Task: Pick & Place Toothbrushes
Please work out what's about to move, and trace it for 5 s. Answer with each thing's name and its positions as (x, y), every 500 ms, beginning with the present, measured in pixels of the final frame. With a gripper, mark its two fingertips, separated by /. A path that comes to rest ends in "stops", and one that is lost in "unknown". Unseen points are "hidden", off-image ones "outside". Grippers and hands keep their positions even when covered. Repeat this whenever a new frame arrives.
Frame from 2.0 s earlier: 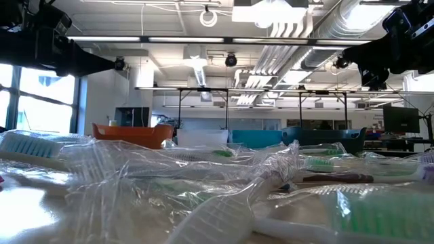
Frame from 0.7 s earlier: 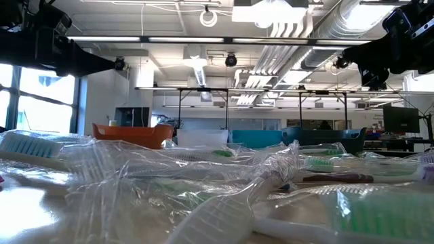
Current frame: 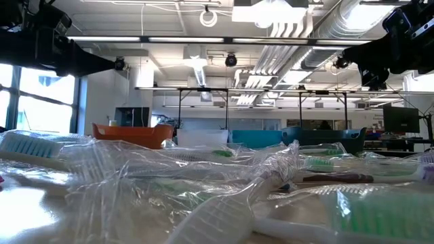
robot's right gripper: (344, 55)/(344, 55) (344, 55)/(344, 55) (344, 55)/(344, 55) (344, 55)/(344, 55) (344, 55)/(344, 55) (344, 54)/(344, 54) (344, 54)/(344, 54) (344, 54)/(344, 54) (344, 54)/(344, 54) (344, 54)/(344, 54) (345, 45)/(345, 45)

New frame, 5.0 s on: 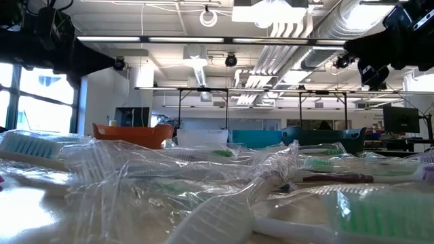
robot's left gripper: (115, 69)/(115, 68) (109, 64)/(109, 64) stops
robot's right gripper: (345, 45)/(345, 45) (343, 46)/(343, 46) (340, 46)/(340, 46) (329, 49)/(329, 49) (307, 63)/(307, 63) (297, 77)/(297, 77) (297, 116)/(297, 116) (293, 134)/(295, 133) (297, 153)/(299, 149) (300, 157)/(301, 154) (300, 156)/(300, 156)

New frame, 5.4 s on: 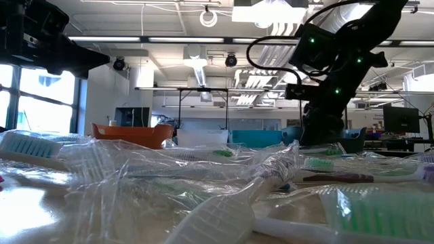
wrapped red and white toothbrush: hidden (280, 123) (264, 79) (253, 62) (240, 55) (229, 56) (223, 58) stops
robot's left gripper: (108, 66)/(108, 66) (108, 65)/(108, 65) (111, 60)/(110, 60) (115, 66)/(114, 62) (117, 58)/(114, 50) (118, 61)/(115, 51) (128, 60)/(125, 51) (138, 62)/(136, 53) (152, 63)/(153, 56) (175, 59)/(177, 51) (199, 54)/(200, 46)
robot's right gripper: (298, 152)/(299, 152) (289, 122)/(289, 122) (272, 80)/(272, 80) (262, 65)/(262, 66) (251, 60)/(251, 61) (234, 67)/(234, 67) stops

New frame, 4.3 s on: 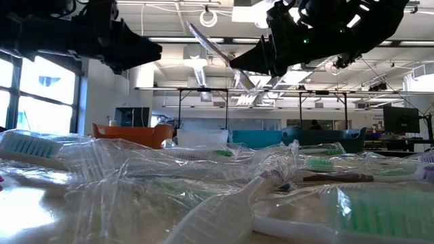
wrapped red and white toothbrush: (222, 57) (224, 58) (225, 60) (224, 59) (222, 58) (222, 58) (221, 59) (218, 58) (196, 60) (171, 62) (145, 65)
robot's left gripper: (164, 57)/(165, 50) (190, 51)/(190, 42) (212, 54)/(213, 46) (215, 51)/(217, 43) (216, 50)/(216, 45) (216, 50)/(216, 48) (216, 52)/(216, 51) (214, 51)/(214, 50) (190, 48)/(190, 47) (156, 50)/(157, 50) (142, 52)/(143, 52)
robot's right gripper: (232, 64)/(232, 64) (232, 65)/(232, 65) (232, 67)/(232, 67) (233, 68)/(233, 68) (232, 65)/(232, 66) (232, 66)/(232, 66) (231, 64)/(233, 67) (244, 60)/(246, 66) (271, 37)/(271, 45) (270, 48)/(270, 55) (270, 48)/(270, 55)

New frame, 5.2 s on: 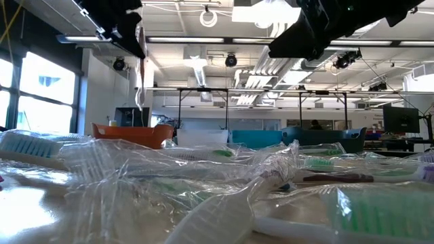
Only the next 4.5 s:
wrapped red and white toothbrush: (140, 68) (134, 98) (125, 108) hidden hidden hidden hidden hidden hidden hidden
robot's left gripper: (142, 59)/(143, 59) (137, 86)/(138, 87) (127, 101)/(128, 101) (125, 102)/(127, 102) (127, 100)/(132, 101) (136, 96)/(141, 96) (145, 97)/(148, 97) (161, 67)/(161, 67) (162, 50)/(162, 50) (157, 47)/(157, 47)

